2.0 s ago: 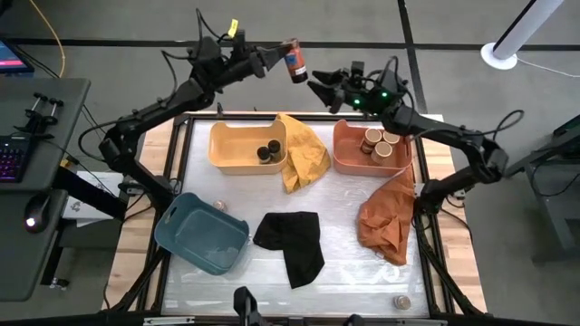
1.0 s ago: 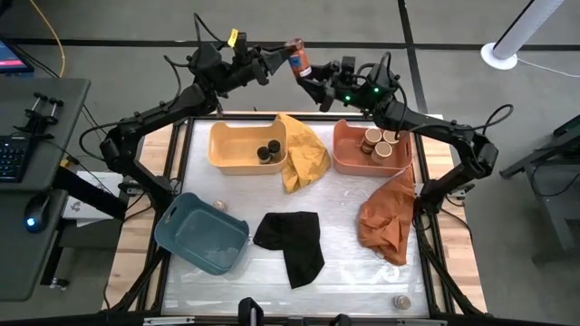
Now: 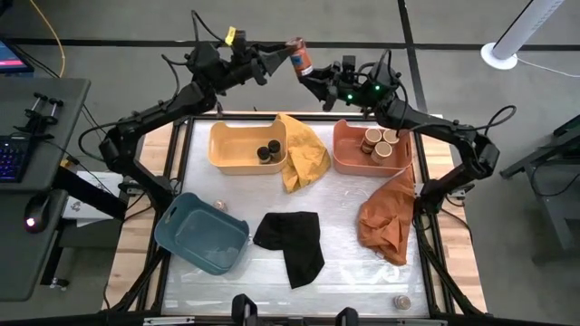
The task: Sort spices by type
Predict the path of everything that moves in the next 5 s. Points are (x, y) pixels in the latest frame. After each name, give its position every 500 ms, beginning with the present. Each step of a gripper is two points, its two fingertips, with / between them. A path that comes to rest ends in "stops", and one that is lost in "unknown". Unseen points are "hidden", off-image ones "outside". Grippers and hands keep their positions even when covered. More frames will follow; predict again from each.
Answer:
red spice bottle with black cap: (301, 59) (315, 72) (318, 121) (301, 132) (294, 138) (294, 138) (284, 133) (277, 113) (281, 95) (285, 91) (286, 91)
robot's left gripper: (290, 43)/(291, 48) (293, 67)/(294, 78) (296, 90)/(298, 107) (293, 119)/(294, 134) (289, 129)/(290, 144) (286, 128)/(286, 142) (285, 128)/(285, 138) (271, 124)/(273, 131) (288, 97)/(290, 103) (293, 88)/(297, 95) (296, 89)/(300, 97)
robot's right gripper: (300, 76)/(302, 70) (317, 89)/(319, 81) (326, 133)/(329, 124) (310, 143)/(313, 133) (299, 147)/(301, 136) (296, 146)/(297, 135) (296, 141)/(299, 127) (309, 116)/(315, 105) (296, 97)/(299, 87) (291, 88)/(294, 79) (282, 88)/(285, 80)

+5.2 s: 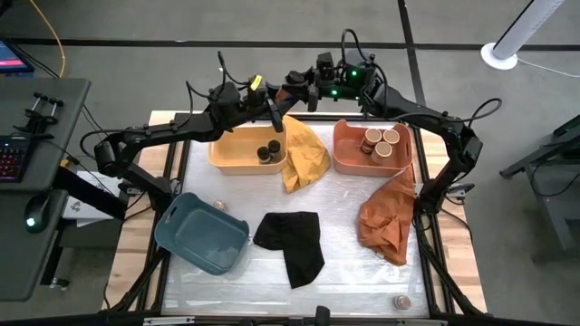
red spice bottle with black cap: (286, 91) (299, 81) (296, 106) (296, 118) (293, 119) (292, 122) (292, 122) (291, 122) (289, 123) (282, 127) (275, 130)
robot's left gripper: (295, 87)/(300, 96) (281, 95)/(287, 104) (271, 87)/(277, 97) (277, 97)/(281, 113) (279, 97)/(284, 113) (289, 109)/(290, 126) (287, 106)/(289, 123) (289, 114)/(289, 124) (286, 111)/(286, 120) (250, 102)/(251, 107) (245, 115)/(246, 115)
robot's right gripper: (283, 86)/(285, 79) (292, 77)/(296, 70) (288, 118)/(290, 107) (286, 121)/(288, 110) (284, 123)/(286, 112) (284, 126)/(285, 115) (283, 127)/(284, 116) (282, 129)/(282, 117) (281, 127)/(282, 114) (260, 125)/(262, 114) (256, 127)/(260, 117)

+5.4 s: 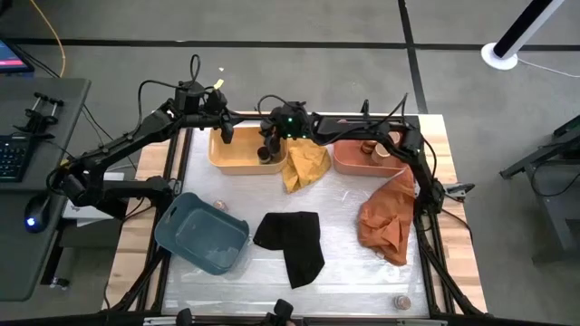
robot's left gripper: (245, 118)/(245, 118) (245, 117)/(245, 117) (244, 117)/(244, 117) (243, 118)/(243, 118) (244, 112)/(244, 112) (245, 117)/(245, 118) (262, 156)/(262, 156) (268, 159)/(268, 159) (263, 161)/(263, 161) (261, 155)/(261, 155) (260, 151)/(260, 151)
robot's right gripper: (259, 132)/(264, 123) (259, 134)/(265, 127) (259, 135)/(265, 127) (258, 137)/(265, 126) (258, 128)/(266, 117) (268, 96)/(279, 88) (289, 102)/(291, 100) (305, 96)/(305, 96) stops

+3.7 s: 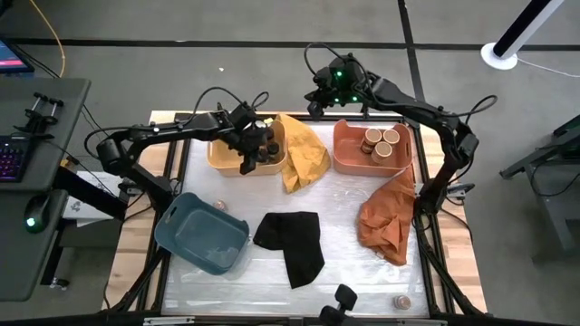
robot's left gripper: (266, 161)/(266, 161) (262, 159)/(262, 159) (262, 154)/(262, 154) (252, 151)/(252, 151) (219, 180)/(219, 180) (214, 190)/(216, 191) (211, 186)/(224, 194) (211, 195)/(224, 198) (214, 202)/(227, 206) (215, 204)/(226, 207) (225, 183)/(231, 186)
robot's right gripper: (305, 98)/(305, 98) (305, 97)/(305, 97) (305, 97)/(305, 97) (304, 96)/(304, 96) (303, 98)/(303, 98) (300, 111)/(300, 111) (294, 140)/(294, 140) (322, 150)/(322, 150) (338, 138)/(338, 138) stops

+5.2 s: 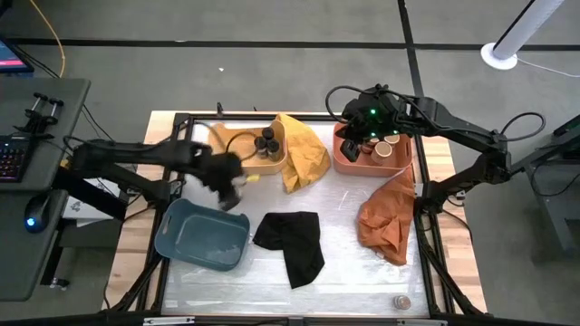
robot's left gripper: (233, 188)/(236, 194) (195, 225)/(193, 234) (189, 218)/(186, 226) (193, 214)/(188, 227) (191, 215)/(187, 231) (238, 174)/(245, 189) (255, 153)/(264, 167) (255, 147)/(264, 161) stops
robot's right gripper: (336, 135)/(336, 135) (335, 135)/(335, 135) (335, 135)/(335, 135) (333, 136)/(333, 136) (337, 138)/(337, 138) (349, 202)/(349, 202) (406, 296)/(406, 296) (413, 307)/(413, 307) (411, 307)/(411, 307) (408, 305)/(408, 305) (405, 305)/(405, 305)

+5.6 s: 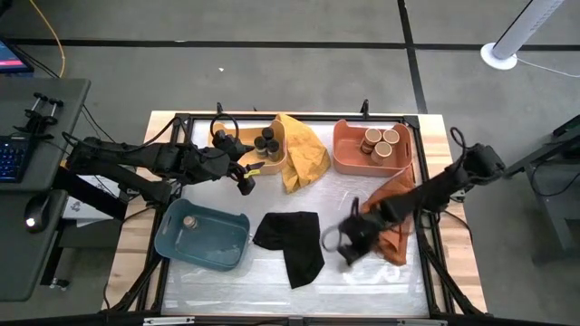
clear jar of pink salt: hidden hidden (310, 191) (291, 192) (272, 193) (272, 193) hidden hidden hidden hidden hidden
robot's left gripper: (255, 148)/(264, 161) (255, 148)/(264, 161) (256, 148)/(266, 161) (267, 160)/(275, 174) (260, 166)/(266, 179) (265, 167)/(271, 181) (272, 184)/(279, 195) (270, 187)/(277, 199) (270, 186)/(276, 196) (273, 183)/(276, 189) (209, 207)/(208, 215)
robot's right gripper: (351, 265)/(351, 265) (323, 207)/(323, 207) (315, 190)/(315, 190) (282, 195)/(282, 195) (265, 176)/(265, 176) (331, 152)/(331, 152) (371, 166)/(371, 166) (361, 171)/(361, 171) stops

